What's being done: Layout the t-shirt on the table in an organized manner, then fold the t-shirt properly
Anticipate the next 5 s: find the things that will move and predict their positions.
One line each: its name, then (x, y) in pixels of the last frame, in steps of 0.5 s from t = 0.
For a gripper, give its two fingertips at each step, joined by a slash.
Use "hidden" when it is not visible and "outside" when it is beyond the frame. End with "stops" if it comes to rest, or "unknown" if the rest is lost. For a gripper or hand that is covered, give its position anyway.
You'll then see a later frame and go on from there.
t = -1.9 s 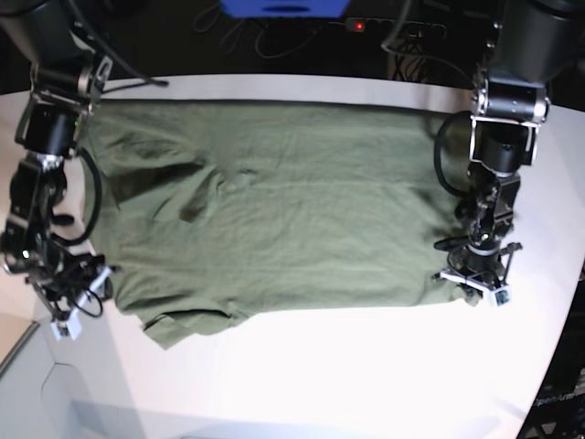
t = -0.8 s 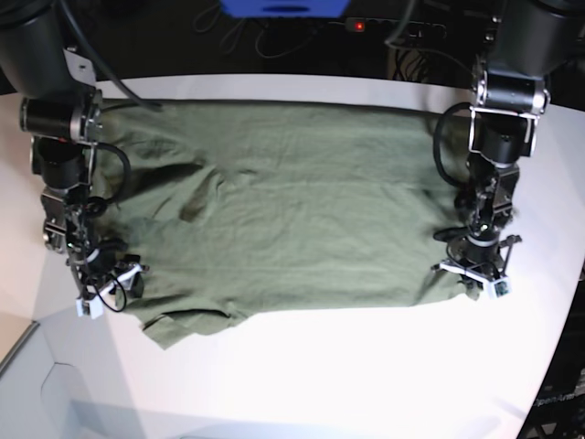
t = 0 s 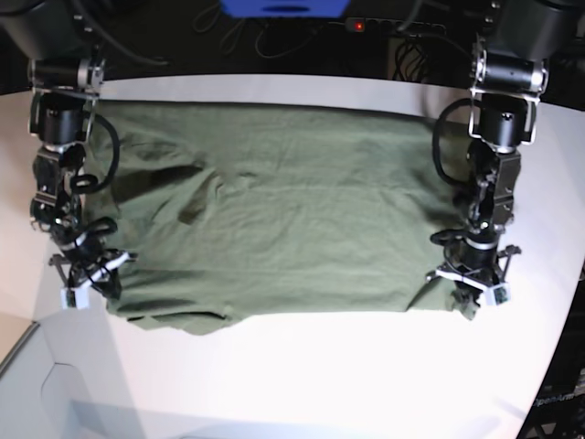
robot's left gripper: (467, 305)/(461, 307) (464, 304)/(458, 306) (476, 290)/(470, 292) (507, 317)/(492, 325) (485, 291)/(452, 310) (450, 293)/(412, 303) (441, 274)/(402, 279) (510, 298)/(474, 314) (477, 304)/(442, 321) (450, 309)/(430, 315) (450, 335)/(450, 335)
robot's right gripper: (117, 301)/(116, 301) (89, 270)/(88, 270) (91, 268)/(90, 268) (92, 269)/(90, 269) (92, 269)/(91, 268) (94, 265)/(92, 265) (93, 269)/(92, 269) (100, 271)/(98, 270) stops

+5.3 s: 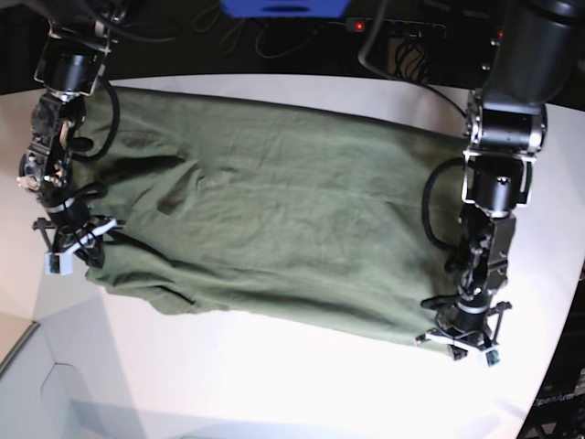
green t-shirt: (272, 211) (272, 212) (272, 212) (272, 212) (272, 212) (272, 212) (272, 212) (272, 212) (269, 208) (272, 193) (278, 174)
robot's left gripper: (453, 361)/(453, 361) (463, 341)/(441, 349) (470, 328)/(448, 337) (472, 307)/(451, 316) (452, 302)/(430, 308) (461, 297)/(438, 303) (454, 292)/(442, 295) (441, 297)/(440, 297) (451, 291)/(450, 291) (473, 286)/(472, 287) (490, 265)/(489, 266)
robot's right gripper: (101, 268)/(99, 268) (101, 268)/(99, 268) (101, 268)/(99, 268) (101, 267)/(99, 267) (101, 263)/(100, 263) (101, 263)/(100, 263) (101, 263)/(100, 263) (101, 264)/(99, 264) (94, 271)/(92, 271) (90, 260)/(88, 260) (83, 227)/(81, 227)

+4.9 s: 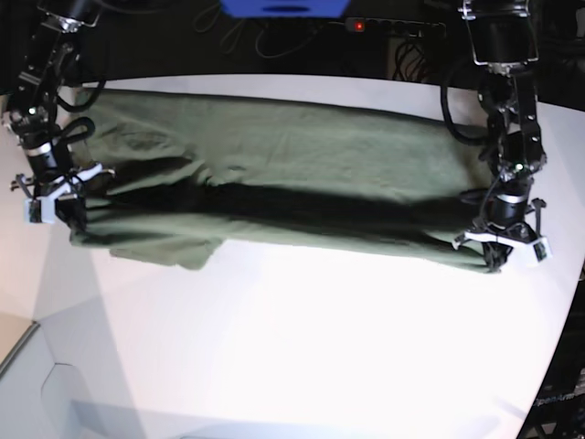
green t-shirt: (277, 176) (277, 168) (277, 159) (279, 153) (279, 151) (280, 148) (282, 145) (285, 141) (287, 140) (289, 138) (291, 136)
robot's left gripper: (491, 270)/(489, 271) (501, 240)/(499, 241) (506, 198)/(504, 199) (498, 166)/(497, 166) (498, 167)/(497, 167) (499, 167)/(498, 167) (510, 186)/(508, 186) (515, 161)/(513, 162) (520, 182)/(519, 183) (515, 155)/(513, 155) (504, 119)/(503, 119)
robot's right gripper: (83, 233)/(82, 233) (83, 213)/(82, 213) (88, 199)/(87, 199) (90, 198)/(89, 198) (88, 202)/(86, 202) (93, 181)/(91, 181) (105, 146)/(104, 146) (106, 153)/(105, 153) (112, 155)/(111, 155) (113, 159)/(111, 159) (113, 161)/(112, 161)

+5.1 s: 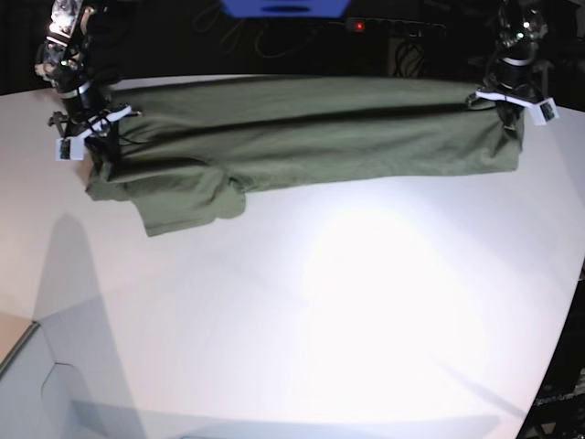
green t-shirt: (292, 135) (293, 150) (281, 171) (270, 174) (270, 169) (271, 168) (271, 168) (271, 167) (274, 168) stops
robot's left gripper: (506, 122)/(504, 123) (510, 150)/(508, 151) (479, 197)/(477, 198) (475, 186)/(474, 186) (475, 179)/(474, 180) (475, 177)/(473, 178) (475, 175)/(474, 175) (475, 175)/(474, 176) (475, 175)/(473, 176) (475, 175)/(474, 176) (473, 167)/(471, 168)
robot's right gripper: (114, 163)/(113, 163) (117, 166)/(115, 166) (105, 164)/(104, 164) (96, 176)/(81, 176) (70, 179)/(46, 178) (116, 240)/(88, 240) (130, 248)/(105, 246) (133, 237)/(131, 237) (118, 241)/(116, 241) (89, 183)/(87, 183) (101, 160)/(100, 160)

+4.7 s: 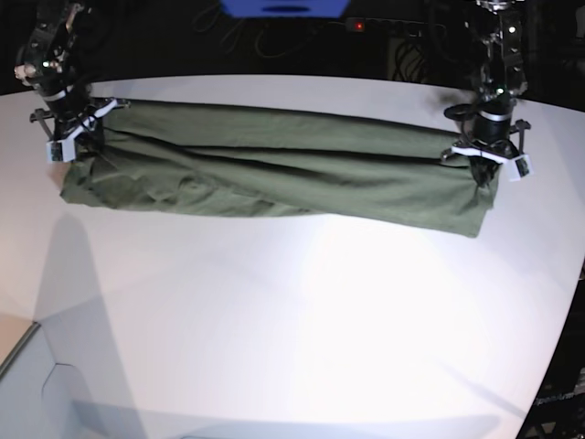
green t-shirt: (278, 166) (276, 163) (277, 159) (277, 154) (286, 152) (286, 154) (287, 154) (287, 154) (287, 156) (283, 160) (271, 164)
robot's left gripper: (475, 175)/(474, 176) (478, 157)/(476, 157) (492, 166)/(491, 166) (490, 156)/(488, 156) (485, 129)/(484, 130) (489, 133)/(482, 136) (518, 138)/(496, 148) (516, 139)/(496, 149) (512, 142)/(491, 152) (488, 163)/(485, 164) (474, 223)/(470, 224)
robot's right gripper: (99, 154)/(98, 154) (101, 163)/(100, 163) (102, 162)/(101, 162) (103, 162)/(101, 162) (112, 168)/(111, 168) (113, 169)/(111, 169) (113, 169)/(111, 169) (113, 169)/(111, 170) stops

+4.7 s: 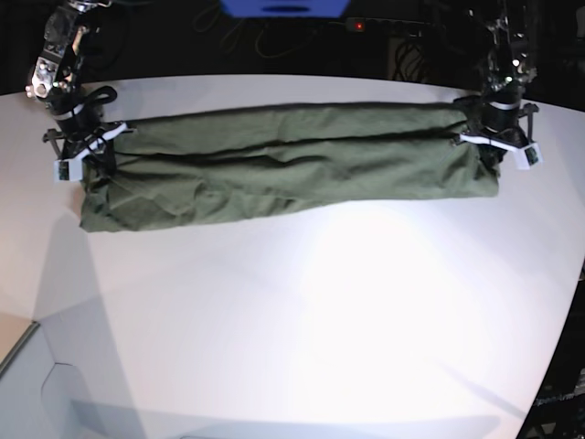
green t-shirt: (282, 162) (263, 166) (244, 171) (228, 173) (224, 173) (223, 172) (222, 171) (220, 173) (220, 174) (222, 174) (242, 177)
robot's left gripper: (486, 165)/(483, 167) (392, 215)/(389, 215) (285, 207)/(282, 206) (240, 202)/(237, 201) (226, 197)/(223, 196) (233, 203)/(212, 196) (358, 205)/(338, 203) (363, 202)/(344, 201) (364, 202)/(345, 201) (365, 206)/(346, 206) (365, 211)/(346, 211)
robot's right gripper: (113, 174)/(111, 174) (112, 174)/(111, 174) (113, 173)/(111, 173) (112, 173)/(111, 173) (113, 173)/(111, 173) (113, 173)/(111, 173) (116, 174)/(95, 176) (108, 196)/(76, 195) (105, 189)/(74, 186) (111, 185)/(107, 184) (99, 215)/(95, 216)

